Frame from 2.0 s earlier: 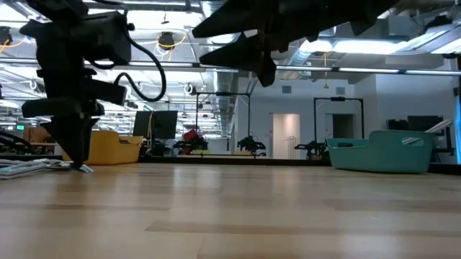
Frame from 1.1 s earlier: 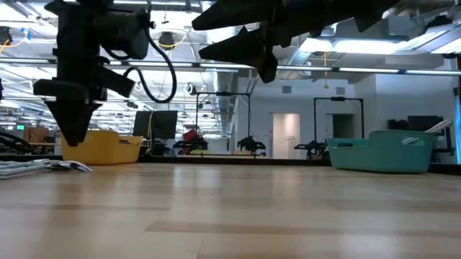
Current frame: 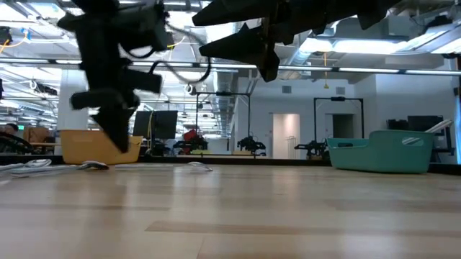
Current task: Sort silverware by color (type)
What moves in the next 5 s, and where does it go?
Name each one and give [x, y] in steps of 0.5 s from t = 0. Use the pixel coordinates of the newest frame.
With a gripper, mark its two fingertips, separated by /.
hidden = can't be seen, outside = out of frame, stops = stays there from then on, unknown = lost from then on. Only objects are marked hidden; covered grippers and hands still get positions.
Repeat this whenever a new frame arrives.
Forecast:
white-handled metal fork: [164, 166] [164, 166] [140, 161] [130, 83] [158, 62] [201, 30] [248, 48] [295, 81] [341, 114] hidden hidden
robot's left gripper: [125, 152]/[125, 152] [167, 152]/[168, 154] [163, 173]/[163, 173] [141, 71]/[141, 71] [152, 68]/[152, 68] [223, 11]/[223, 11] [232, 16]/[232, 16] [228, 57]/[228, 48] [159, 118]/[166, 114] [140, 124]/[147, 122] [109, 127]/[114, 128]
robot's right gripper: [195, 21]/[202, 52] [196, 14]/[202, 47] [197, 14]/[203, 45] [215, 25]/[220, 39] [237, 61]/[240, 73] [234, 22]/[234, 42] outside/[225, 14] [234, 33]/[234, 34] [326, 95]/[327, 95] [369, 126]/[372, 126] [346, 112]/[357, 112]

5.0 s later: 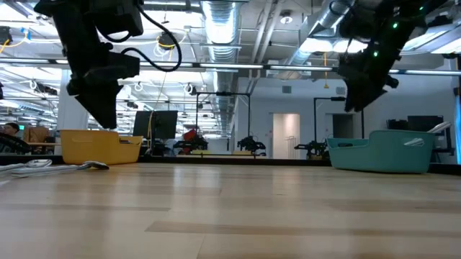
white-handled metal spoon: [62, 169] [62, 169] [64, 168] [92, 165] [139, 127] [187, 68] [205, 74] [223, 81] [259, 97] [324, 96] [379, 103]
robot's left gripper: [109, 127]/[114, 128] [79, 147]/[87, 148] [85, 160]/[93, 159] [80, 173]/[84, 174] [189, 105]/[190, 105] [204, 60]/[204, 60] [205, 56]/[205, 56] [228, 53]/[228, 53] [215, 105]/[217, 97] [160, 119]/[164, 117] [144, 108]/[149, 108]
robot's right gripper: [346, 112]/[357, 112] [321, 90]/[329, 95] [317, 87]/[324, 93] [318, 83]/[324, 89] [285, 100]/[289, 105] [253, 44]/[253, 44] [247, 35]/[244, 35] [247, 31]/[245, 32] [284, 64]/[284, 64] [349, 70]/[349, 70] [388, 85]/[389, 85]

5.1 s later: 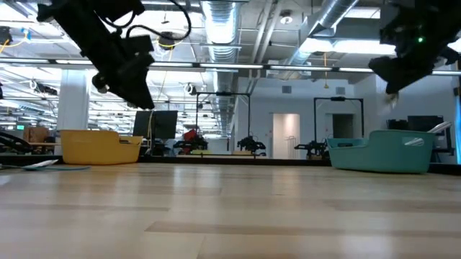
white-handled metal spoon: [20, 165] [20, 165] [20, 165] [17, 167] [28, 156] [151, 101] [202, 78] [228, 66] [305, 75] [357, 107] [400, 143]
robot's left gripper: [146, 108]/[151, 108] [127, 125]/[131, 125] [82, 134]/[88, 136] [48, 158]/[55, 162] [56, 168]/[58, 169] [187, 85]/[187, 85] outside outside [216, 62]/[218, 59] [134, 118]/[139, 117] [122, 115]/[126, 115]
robot's right gripper: [387, 89]/[391, 88] [357, 93]/[375, 93] [343, 99]/[360, 99] [324, 95]/[341, 96] [313, 90]/[329, 92] [278, 75]/[288, 87] [237, 36]/[244, 51] [221, 30]/[228, 40] [292, 77]/[293, 77] [368, 112]/[370, 111] [350, 116]/[359, 110]

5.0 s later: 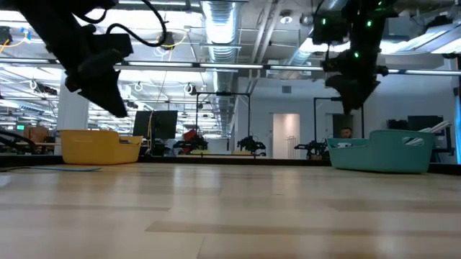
thin teal utensil: [49, 169] [49, 169] [50, 169] [81, 154] [172, 95] [140, 91] [127, 122] [125, 142] stops
robot's left gripper: [122, 115]/[126, 115] [65, 154]/[66, 155] [26, 170]/[24, 174] [59, 166]/[59, 166] [178, 89]/[178, 89] [145, 69]/[145, 69] [114, 117]/[115, 117] [133, 111]/[141, 110] outside outside [142, 20]/[142, 20]
robot's right gripper: [350, 116]/[359, 110] [302, 92]/[312, 94] [303, 92]/[313, 94] [326, 94]/[334, 95] [271, 65]/[275, 86] [259, 79]/[266, 94] [271, 83]/[275, 98] [293, 55]/[298, 70] [343, 6]/[341, 14] [369, 3]/[369, 3] [356, 49]/[356, 49]

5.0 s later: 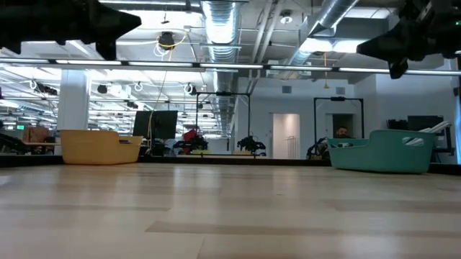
robot's left gripper: [142, 20]/[142, 20] [127, 39]/[127, 39] [123, 58]/[123, 58] [123, 66]/[123, 66] stops
robot's right gripper: [356, 49]/[356, 49] [360, 66]/[360, 66] [368, 65]/[368, 65] stops

